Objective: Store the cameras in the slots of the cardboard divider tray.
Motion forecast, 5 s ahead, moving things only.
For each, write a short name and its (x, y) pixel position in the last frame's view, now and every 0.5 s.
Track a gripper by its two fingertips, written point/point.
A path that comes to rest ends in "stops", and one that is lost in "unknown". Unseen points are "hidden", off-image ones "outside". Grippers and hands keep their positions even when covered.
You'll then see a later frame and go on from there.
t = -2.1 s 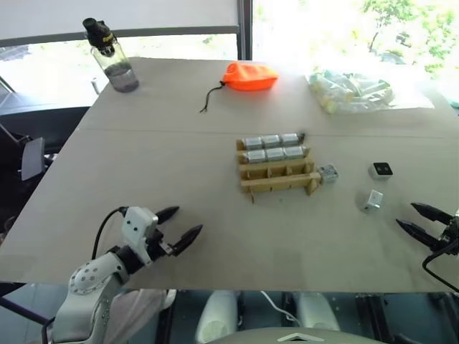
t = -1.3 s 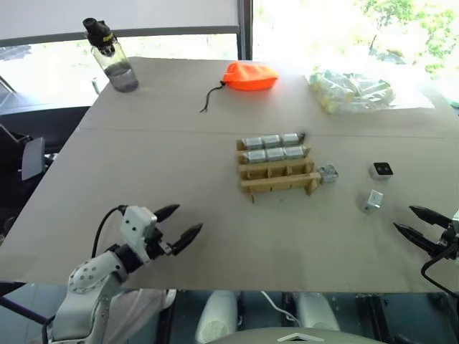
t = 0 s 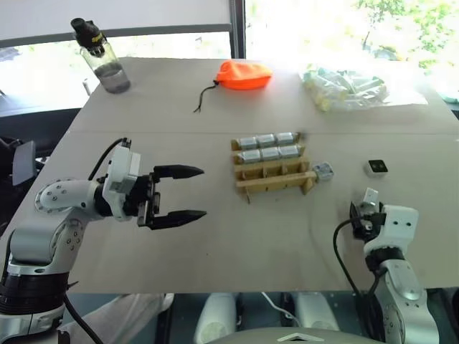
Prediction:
small silver camera: (369, 199) (368, 198) (346, 184) (290, 166) (259, 169) (253, 171) stops
small silver camera with black face: (376, 168) (374, 168) (374, 168) hidden (375, 167) (375, 167) (375, 167) (375, 167) (375, 167) (375, 167) (356, 162)
left gripper: (204, 172)/(207, 213) (204, 172)/(207, 213) (201, 174)/(204, 215) (193, 176)/(200, 216) (183, 178)/(196, 217) (177, 180)/(192, 219) (177, 182)/(192, 220) (188, 175)/(201, 213) (205, 162)/(216, 200) (222, 152)/(230, 190) (225, 146)/(235, 182)
right gripper: (352, 201)/(380, 202) (354, 198)/(378, 200) (339, 187)/(353, 184) (288, 172)/(294, 158) (260, 175)/(261, 159) (254, 177)/(254, 162) (256, 182)/(253, 163) (280, 179)/(283, 161) (317, 170)/(334, 155) (354, 163)/(385, 154) (340, 161)/(364, 150)

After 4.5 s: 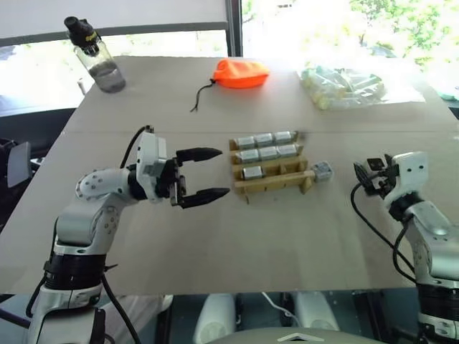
small silver camera with black face: (375, 167) (356, 162) (337, 156) (302, 153) (277, 156) (278, 156) (278, 158) (278, 162) (278, 166) (278, 166) (277, 169)
left gripper: (222, 152)/(230, 190) (225, 146)/(235, 182) (228, 141)/(239, 175) (245, 137)/(258, 165) (270, 138)/(281, 161) (273, 153)/(286, 162) (274, 155)/(286, 164) (275, 159)/(285, 167) (276, 162)/(284, 171) (273, 156)/(282, 170) (255, 136)/(265, 168)
right gripper: (354, 163)/(385, 154) (340, 161)/(364, 150) (326, 160)/(343, 146) (297, 161)/(304, 142) (280, 165)/(273, 148) (280, 166)/(274, 149) (309, 181)/(306, 157) (342, 198)/(343, 171) (374, 214)/(379, 185) (368, 213)/(377, 182) (349, 198)/(364, 174)

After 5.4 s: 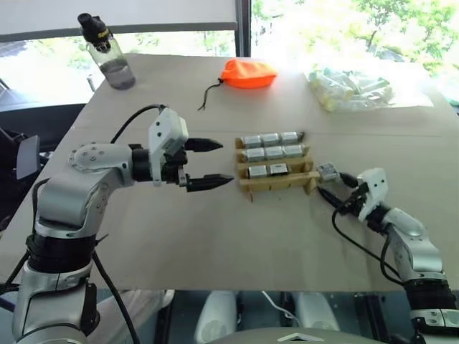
small silver camera with grey face: (326, 173) (324, 171) (321, 168) (341, 149) (308, 163) (295, 167) (291, 167) (292, 164) (297, 155) (301, 159) (301, 165)
left gripper: (224, 145)/(235, 178) (211, 158)/(221, 191) (212, 156)/(222, 190) (237, 151)/(245, 183) (274, 140)/(284, 166) (288, 148)/(294, 172) (289, 153)/(295, 173) (288, 155)/(297, 168) (293, 147)/(302, 160) (297, 151)/(306, 164) (298, 157)/(305, 172)
right gripper: (317, 187)/(339, 173) (314, 180)/(336, 165) (313, 176)/(330, 166) (333, 158)/(349, 141) (305, 173)/(306, 152) (294, 174)/(291, 158) (294, 175)/(290, 153) (311, 183)/(309, 149) (353, 212)/(364, 184) (364, 224)/(376, 198) (363, 230)/(376, 201)

